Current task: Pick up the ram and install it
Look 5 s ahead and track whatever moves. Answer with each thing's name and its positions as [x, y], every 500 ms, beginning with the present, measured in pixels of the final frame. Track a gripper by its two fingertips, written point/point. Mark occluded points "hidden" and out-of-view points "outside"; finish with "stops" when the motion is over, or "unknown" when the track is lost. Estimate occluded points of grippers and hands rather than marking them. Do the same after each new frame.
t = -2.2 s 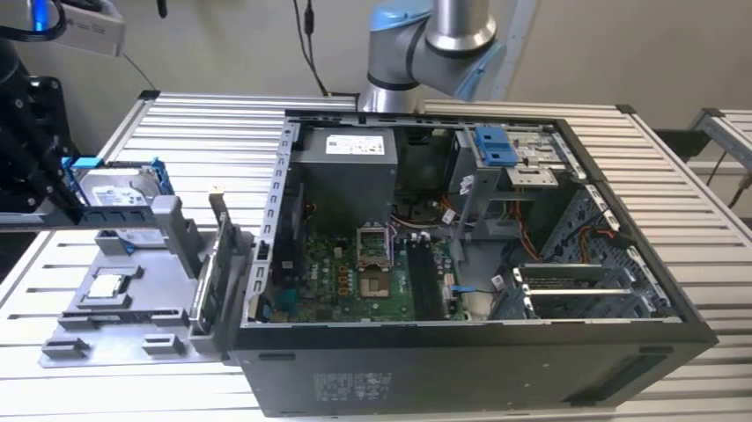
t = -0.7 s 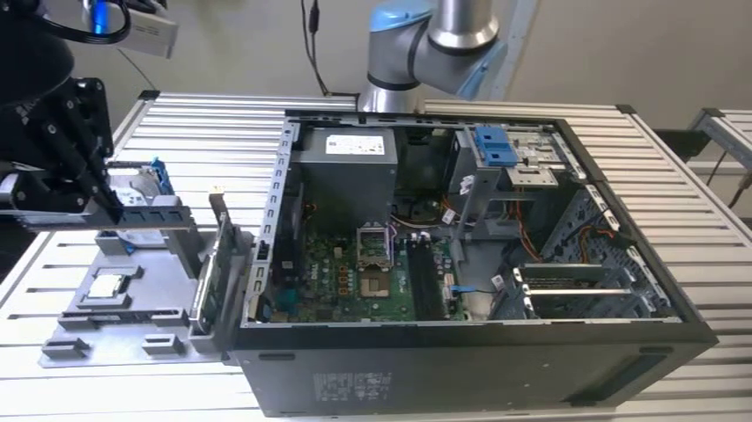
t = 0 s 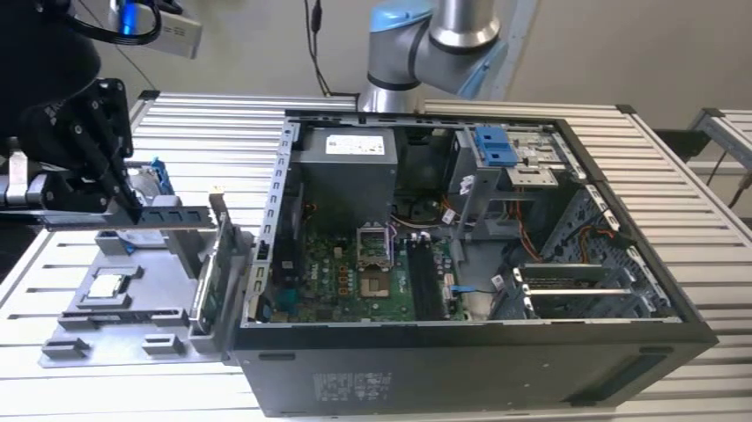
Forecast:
RAM stick: [127, 218] [140, 218] [152, 218] [163, 218] [174, 218] [184, 218] [195, 218] [204, 218] [215, 218] [227, 218] [239, 218]
gripper: [128, 223]/[126, 227] [141, 223]/[139, 227] [153, 222]/[152, 227] [166, 222]/[165, 227] [177, 222]/[176, 227] [187, 222]/[186, 226] [198, 222]/[197, 226] [209, 222]/[208, 226] [221, 222]/[220, 226] [233, 221]/[232, 226] [244, 221]/[244, 226]

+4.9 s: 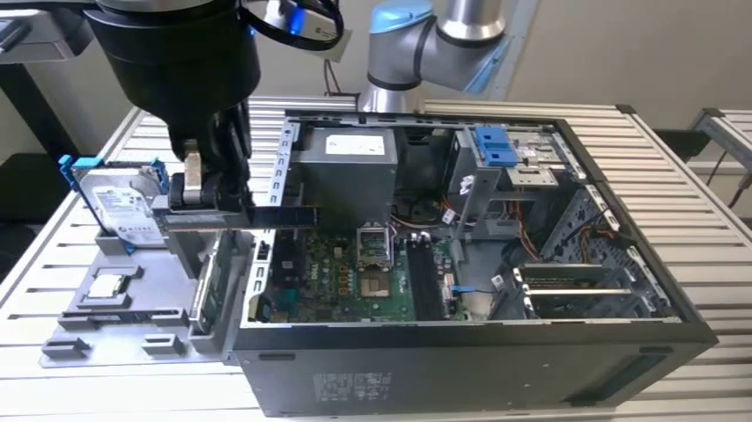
RAM stick: [236, 218] [249, 218] [262, 218] [275, 218] [289, 218] [301, 217] [314, 217] [327, 217] [340, 217] [353, 217] [364, 217]
gripper: [242, 221]/[241, 226] [254, 221]/[253, 225] [266, 221]/[266, 225] [279, 221]/[278, 225] [294, 221]/[294, 225] [306, 220]/[306, 225] [319, 220]/[319, 225] [331, 220]/[331, 224] [343, 220]/[344, 224] [356, 220]/[356, 224] [368, 220]/[368, 224]

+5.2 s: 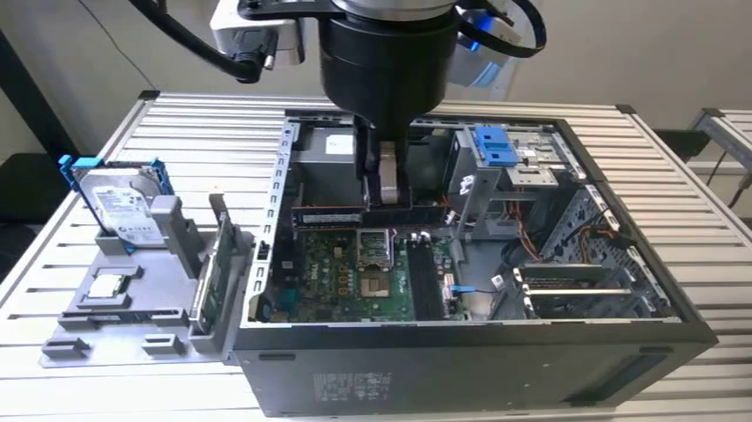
RAM stick: [369, 217] [381, 217] [392, 217] [404, 217] [416, 217] [428, 217] [441, 217] [452, 217] [463, 217] [473, 217] [476, 216]
gripper: [372, 220]/[373, 224] [384, 219]/[384, 224] [395, 219]/[396, 223] [407, 219]/[408, 223] [419, 219]/[420, 223] [431, 219]/[431, 223] [442, 219]/[443, 223] [453, 218]/[454, 222] [463, 218]/[464, 222] [472, 218]/[474, 222] [478, 218]/[479, 222]

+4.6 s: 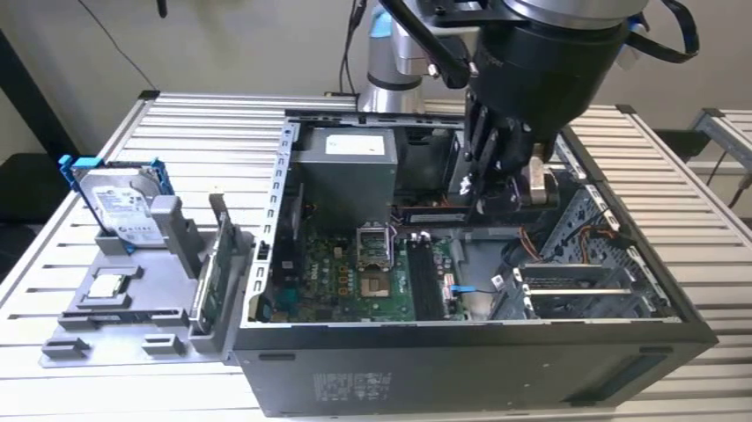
RAM stick: [475, 217] [476, 216] [478, 216] [477, 214] [476, 211] [475, 206] [472, 202] [470, 195] [468, 189] [466, 183] [464, 179]
gripper: [474, 218]/[475, 222] [478, 218]/[479, 222] [478, 218]/[480, 222] [478, 217]/[479, 221] [477, 213]/[478, 217] [475, 208]/[476, 212] [473, 203]/[475, 207] [471, 198]/[472, 201] [469, 191]/[470, 195] [466, 185]/[468, 188] [465, 180]/[466, 183]

